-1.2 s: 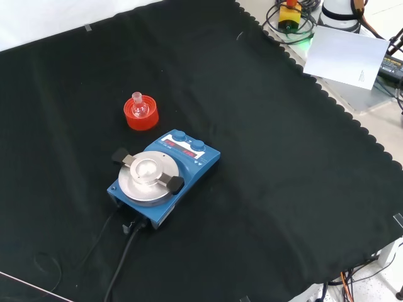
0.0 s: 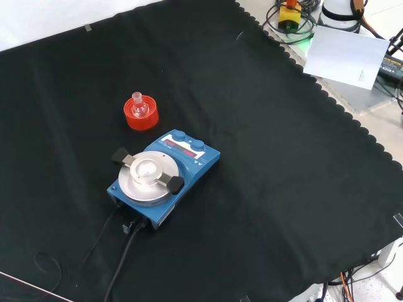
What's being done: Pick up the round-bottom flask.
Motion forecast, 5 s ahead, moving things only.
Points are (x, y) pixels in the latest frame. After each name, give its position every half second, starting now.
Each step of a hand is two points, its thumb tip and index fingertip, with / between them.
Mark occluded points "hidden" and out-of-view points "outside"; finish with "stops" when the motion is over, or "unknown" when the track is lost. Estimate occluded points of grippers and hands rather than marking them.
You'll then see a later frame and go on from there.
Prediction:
white robot hand: outside outside (184, 6)/(154, 2) (167, 38)/(137, 32) (157, 54)/(127, 48) (147, 72)/(118, 67) (143, 84)/(114, 78) (141, 86)/(113, 81) (140, 90)/(114, 86) (141, 94)/(115, 90) (142, 98)/(117, 95)

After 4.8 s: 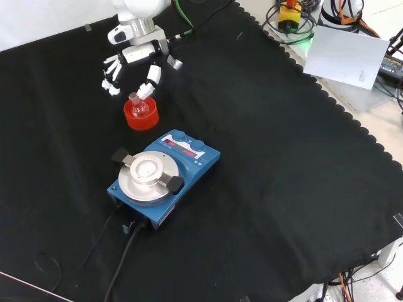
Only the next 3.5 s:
glass round-bottom flask: (139, 106) (139, 106) (139, 106) (139, 106) (139, 106) (140, 106) (138, 99) (139, 94)
white robot hand: (141, 96)/(117, 93) (143, 100)/(119, 98) (143, 102)/(121, 100) (143, 103)/(123, 101) (143, 103)/(128, 101) (145, 104)/(132, 101) (144, 97)/(131, 92) (145, 91)/(132, 86)

